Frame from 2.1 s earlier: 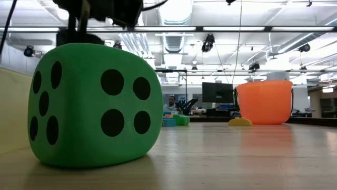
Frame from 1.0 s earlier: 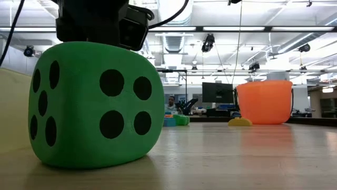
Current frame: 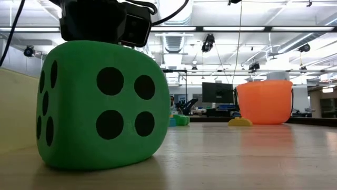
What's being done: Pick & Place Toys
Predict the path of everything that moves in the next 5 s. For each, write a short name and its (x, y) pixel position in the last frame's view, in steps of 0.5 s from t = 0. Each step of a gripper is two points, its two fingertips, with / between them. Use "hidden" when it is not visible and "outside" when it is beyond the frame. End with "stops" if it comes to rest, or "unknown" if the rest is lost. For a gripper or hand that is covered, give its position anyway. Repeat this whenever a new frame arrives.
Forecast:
green foam die: (103, 105) (119, 40) (142, 16) (146, 37) (146, 68) (145, 99) (157, 106) (171, 108) (185, 109) (181, 111) (180, 111)
robot's left gripper: (104, 91)/(105, 82) (117, 40)/(118, 31) (138, 19)/(139, 15) (140, 15)/(140, 15) (125, 28)/(125, 28) (123, 30)/(123, 30) (131, 32)/(131, 32) (154, 48)/(163, 33) (165, 68)/(182, 42) (158, 80)/(179, 58) (157, 100)/(181, 82)
robot's right gripper: outside/(233, 9) outside/(235, 9) outside/(238, 0) outside/(240, 1) outside outside outside outside/(239, 0) outside/(240, 3) outside/(238, 16) (223, 5)/(235, 21)

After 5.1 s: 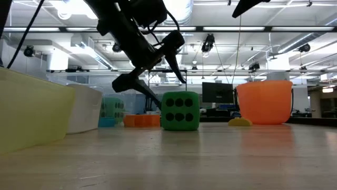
green foam die: (180, 111) (184, 111) (190, 111) (193, 106) (193, 93) (192, 80) (181, 60) (153, 41) (123, 43) (109, 61) (108, 73)
robot's left gripper: (160, 101)/(183, 84) (166, 111)/(190, 93) (169, 111)/(190, 94) (185, 102)/(187, 100) (191, 94)/(191, 93) (187, 74)/(187, 74) (168, 51)/(168, 51) (140, 32)/(140, 32) (110, 33)/(110, 33) (98, 51)/(98, 51) (101, 69)/(101, 69)
robot's right gripper: (223, 5)/(234, 21) (224, 5)/(234, 21) (225, 4)/(234, 20) (225, 4)/(234, 20) (226, 4)/(235, 20) (236, 17)/(246, 28) (249, 28)/(261, 40) (249, 31)/(260, 44) (249, 28)/(259, 43) stops

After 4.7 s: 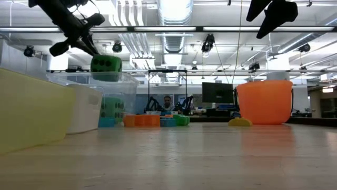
green foam die: (106, 68) (110, 77) (113, 84) (113, 84) (113, 84) (114, 84) (111, 85) (106, 86) stops
robot's left gripper: (98, 57)/(98, 57) (104, 73)/(104, 73) (105, 73)/(105, 73) (105, 74)/(105, 74) (100, 76)/(108, 72) (96, 79)/(111, 70) (92, 78)/(107, 70) (88, 76)/(104, 69) (98, 51)/(108, 38) (100, 26)/(106, 11) (101, 23)/(108, 8)
robot's right gripper: (249, 27)/(259, 42) (249, 27)/(259, 42) (249, 27)/(259, 42) (249, 26)/(258, 42) (249, 26)/(258, 42) (249, 26)/(258, 42) (249, 25)/(258, 42) (249, 25)/(258, 42) (242, 34)/(253, 48) (283, 52)/(282, 63) outside

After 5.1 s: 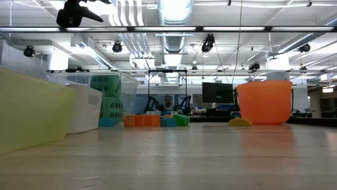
robot's left gripper: (103, 21)/(109, 6) (103, 21)/(109, 6) (103, 21)/(109, 6) (103, 22)/(109, 7) (101, 33)/(109, 19) (135, 3)/outside (149, 7)/outside (156, 8)/outside (158, 20)/outside (160, 19)/outside (162, 15)/(164, 4)
robot's right gripper: outside outside outside outside outside (285, 21)/(279, 27) outside outside/(171, 3) (158, 7)/(161, 10) (154, 12)/(156, 15) (156, 14)/(158, 17)

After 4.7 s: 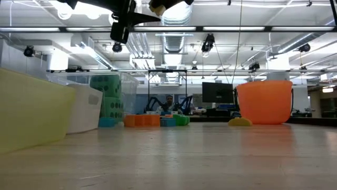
tan wooden block: (157, 7) (159, 8) (151, 10) (109, 30) (58, 56) hidden hidden hidden hidden hidden hidden
robot's left gripper: (161, 18)/(165, 0) (162, 14)/(164, 4) (160, 11)/(162, 3) (109, 37)/(113, 31) (51, 67)/(56, 63) (47, 93)/(52, 92) (53, 102)/(56, 103) (54, 103)/(58, 104) (43, 103)/(53, 103) (54, 89)/(70, 81) (104, 56)/(123, 34)
robot's right gripper: (155, 13)/(158, 16) (155, 12)/(159, 17) (154, 4)/(162, 14) (187, 0)/(191, 12) (197, 8)/(200, 19) (198, 6)/(200, 17) (198, 6)/(200, 17) (198, 7)/(201, 18) (198, 7)/(201, 18) (201, 9)/(203, 19) outside/(211, 8)

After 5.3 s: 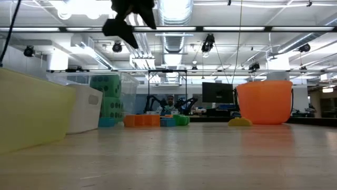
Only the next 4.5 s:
green foam die: (106, 86) (106, 86) (106, 86) (106, 86) (105, 86) (99, 84) (83, 85) stops
green foam die: (108, 110) (108, 110) (108, 110) (108, 110) (108, 110) (95, 108) stops
clear plastic bin: (93, 99) (93, 99) (93, 99) (93, 99) (92, 99) (85, 97) stops
robot's left gripper: (137, 48)/(152, 30) (145, 77)/(153, 75) (149, 95)/(152, 99) (146, 102)/(148, 106) (145, 106)/(147, 111) (143, 111)/(150, 114) (146, 104)/(153, 106) (144, 109)/(151, 112) (139, 117)/(143, 121) (143, 119)/(144, 124)

